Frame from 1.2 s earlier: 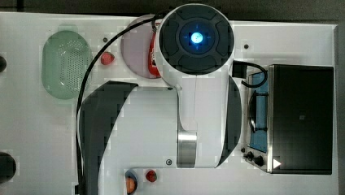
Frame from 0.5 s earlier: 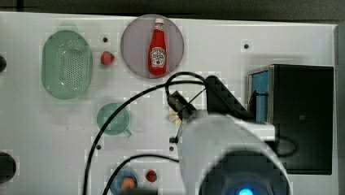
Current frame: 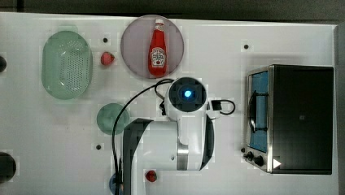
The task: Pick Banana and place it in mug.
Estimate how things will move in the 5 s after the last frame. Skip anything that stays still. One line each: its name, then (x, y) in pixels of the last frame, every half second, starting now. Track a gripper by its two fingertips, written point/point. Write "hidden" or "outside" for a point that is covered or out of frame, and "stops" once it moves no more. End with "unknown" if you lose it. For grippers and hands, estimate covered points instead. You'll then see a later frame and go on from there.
peeled yellow banana: hidden (177, 116) hidden hidden hidden (164, 79) (145, 93) (111, 119) (118, 117) hidden hidden
gripper: (193, 129)/(172, 113) (198, 115)/(177, 104) (190, 125)/(169, 117) (185, 118)/(173, 113) (179, 117)/(169, 113) (188, 107)/(174, 101) (119, 117)/(104, 111) (100, 135)/(89, 129) (114, 134)/(99, 122) (120, 130)/(100, 113) (130, 124)/(108, 100)

